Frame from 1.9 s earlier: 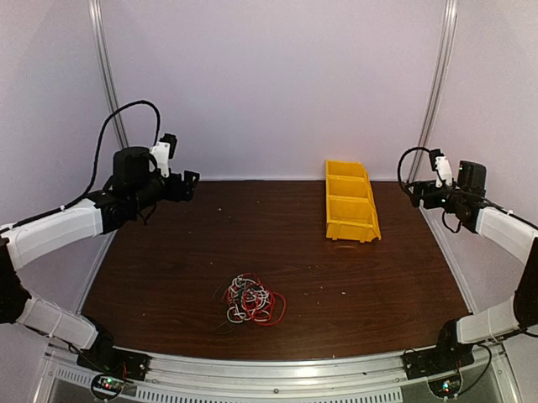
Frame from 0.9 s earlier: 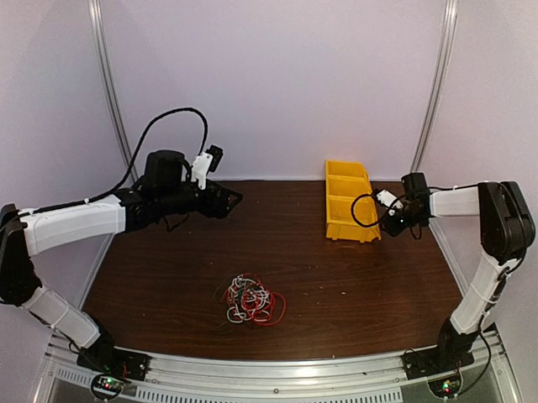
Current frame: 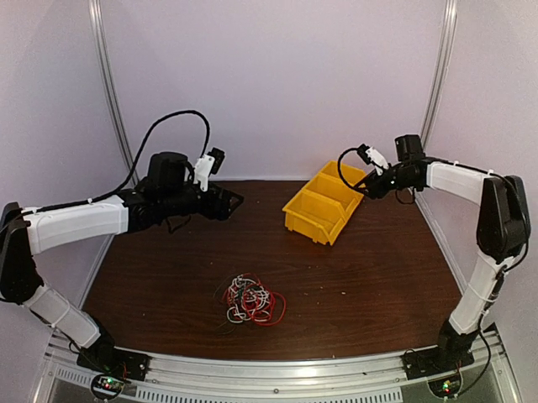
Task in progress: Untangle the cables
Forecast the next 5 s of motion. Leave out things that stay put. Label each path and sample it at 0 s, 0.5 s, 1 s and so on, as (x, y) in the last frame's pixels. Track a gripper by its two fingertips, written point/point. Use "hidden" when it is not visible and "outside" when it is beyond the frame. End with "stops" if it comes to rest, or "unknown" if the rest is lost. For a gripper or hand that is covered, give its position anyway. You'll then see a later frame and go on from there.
yellow three-compartment bin: (325, 203) (325, 203) (322, 205) (308, 227) (305, 228) (304, 228) (305, 227) (303, 224) stops
robot's left gripper: (222, 191)/(243, 200) (221, 190)/(243, 200) (221, 190)/(242, 199) (221, 190)/(242, 199) (222, 218)/(245, 221) (236, 239)/(257, 237) (242, 223)/(259, 222) (233, 207)/(249, 206) (233, 186)/(254, 191) (222, 222)/(236, 232) (203, 223)/(225, 237)
robot's right gripper: (355, 189)/(363, 182) (343, 187)/(357, 180) (340, 199)/(354, 192) (329, 230)/(341, 220) (357, 212)/(371, 200) (365, 219)/(378, 209) (363, 218)/(376, 208) (368, 215)/(381, 206) (372, 216)/(384, 207) (360, 220)/(365, 210) (302, 277)/(301, 265)

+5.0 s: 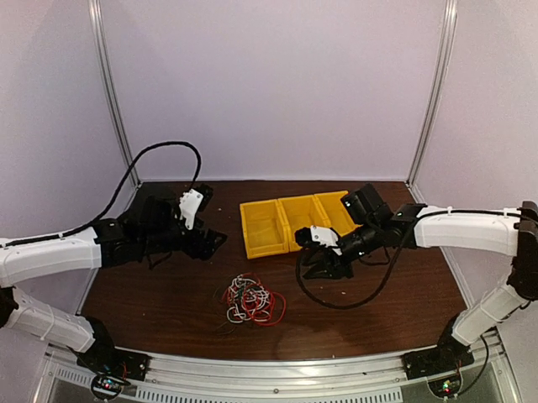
long red cable: (261, 305) (261, 305) (261, 305) (261, 305) (261, 305) (259, 305) (258, 309) (257, 303) (256, 291) (256, 262) (269, 212)
robot's left gripper: (203, 223)/(226, 237) (206, 239)/(224, 248) (198, 240)/(218, 248) (196, 238)/(216, 246) (196, 238)/(216, 246) (196, 239)/(217, 247) (197, 240)/(218, 248) (212, 242)/(227, 254) (232, 258)/(242, 274) (266, 257)/(271, 265) (279, 261)/(281, 264)
robot's right gripper: (305, 276)/(304, 264) (274, 282)/(272, 269) (266, 300)/(263, 283) (265, 299)/(260, 279) (259, 304)/(252, 289) (257, 305)/(250, 295) (251, 300)/(250, 299) (255, 272)/(255, 271) (263, 250)/(263, 250) (266, 235)/(266, 235) (277, 149)/(277, 148)

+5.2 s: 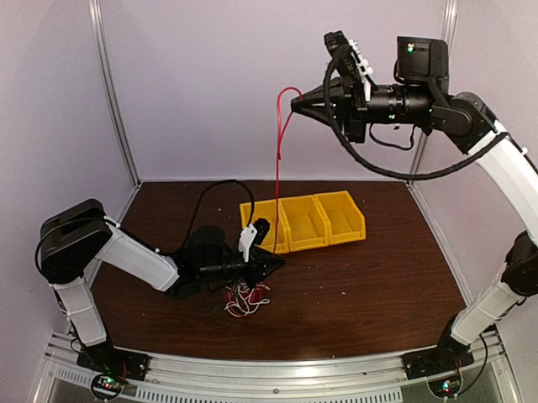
long red cable: (277, 185) (323, 142) (338, 162) (337, 224) (332, 287) (332, 301) (332, 301) (332, 301) (332, 297) (329, 264) (324, 215)
robot's left gripper: (282, 260)/(285, 262) (279, 272)/(281, 274) (267, 263)/(269, 265) (267, 230)/(276, 239) (270, 250)/(280, 259) (263, 258)/(273, 267) (254, 262)/(266, 269) (252, 261)/(265, 268) (252, 262)/(264, 269) (252, 272)/(263, 278) (255, 270)/(266, 277)
robot's right gripper: (293, 106)/(293, 105) (367, 33)/(367, 33) (395, 55)/(395, 54) (383, 159)/(383, 159) (380, 249)/(384, 229) (326, 276)/(326, 259) (307, 283)/(309, 269) (304, 284)/(306, 275) (303, 277)/(303, 277) (311, 209)/(311, 209) (338, 142)/(338, 141)

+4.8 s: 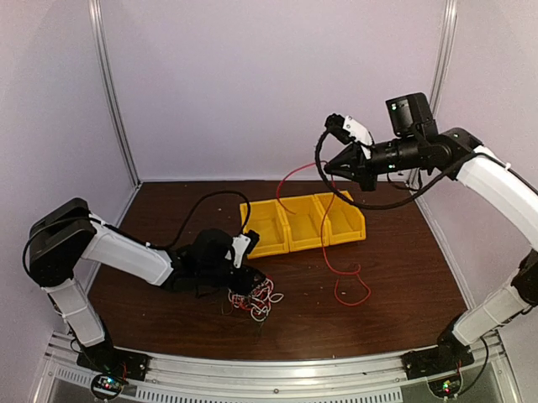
long red cable: (326, 234) (322, 191) (344, 190) (352, 193) (354, 196) (352, 199) (350, 200) (345, 194) (318, 195) (292, 195) (267, 200)
robot's left gripper: (254, 272)/(265, 278) (264, 248)/(276, 259) (315, 250)/(323, 265) (338, 252)/(350, 269) (329, 273)/(339, 286) (351, 279)/(361, 293) (353, 282)/(356, 285) (341, 267)/(342, 268) (325, 204)/(326, 204) (292, 179)/(292, 179) (270, 196)/(271, 196)
robot's right gripper: (326, 171)/(326, 170) (350, 118)/(350, 117) (365, 107)/(366, 107) (380, 118)/(380, 117) (378, 120)/(378, 120) (372, 128)/(373, 127) (372, 128)/(372, 127) (384, 122)/(384, 122) (370, 140)/(370, 139) (326, 172)/(326, 171) (276, 175)/(276, 175)

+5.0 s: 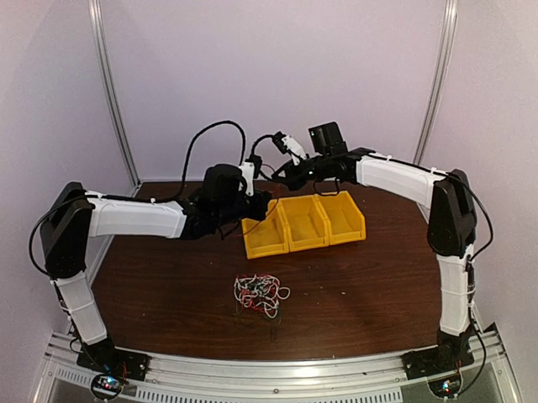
long red cable: (265, 201) (254, 222) (260, 217) (263, 217) (260, 225) stops
robot's left gripper: (270, 196)/(270, 196) (261, 208)/(262, 208) (271, 192)/(271, 193) (276, 192)/(276, 192) (272, 219)/(273, 219) (275, 209)/(275, 209) (274, 207)/(276, 208) (252, 204)/(267, 208) (235, 225)/(250, 229) (245, 226)/(261, 228) (253, 221)/(268, 223)
robot's right gripper: (275, 177)/(275, 177) (265, 201)/(265, 201) (285, 194)/(295, 188) (351, 213)/(359, 206) (365, 211)/(374, 199) (365, 211)/(374, 199) stops

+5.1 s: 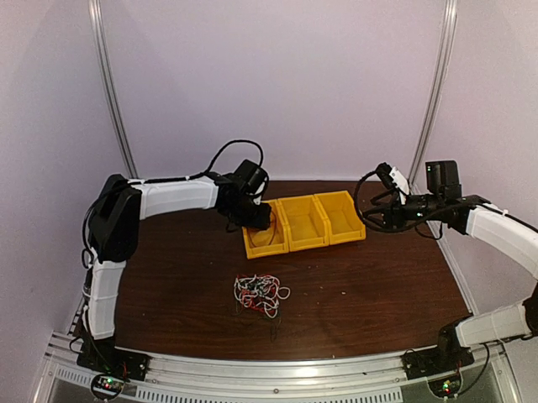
bundle of white, red and dark cables: (261, 295) (261, 295) (261, 295) (261, 295) (261, 295) (261, 295) (261, 295) (261, 295) (261, 295) (266, 290) (277, 281)
robot's left gripper: (254, 222)/(269, 225) (260, 223)/(272, 226) (261, 197)/(276, 204) (253, 240)/(265, 251) (257, 264)/(268, 275) (249, 260)/(261, 269) (220, 198)/(235, 202) (190, 197)/(202, 195) (192, 197)/(204, 195) (197, 195)/(208, 193) (226, 196)/(235, 201)
robot's right gripper: (363, 214)/(371, 202) (363, 215)/(371, 203) (362, 217)/(370, 204) (361, 224)/(368, 211) (360, 228)/(364, 218) (329, 255)/(330, 247) (290, 275)/(290, 269) (278, 285)/(278, 279) (276, 288)/(276, 284) (279, 276)/(279, 275) (288, 231)/(288, 231)

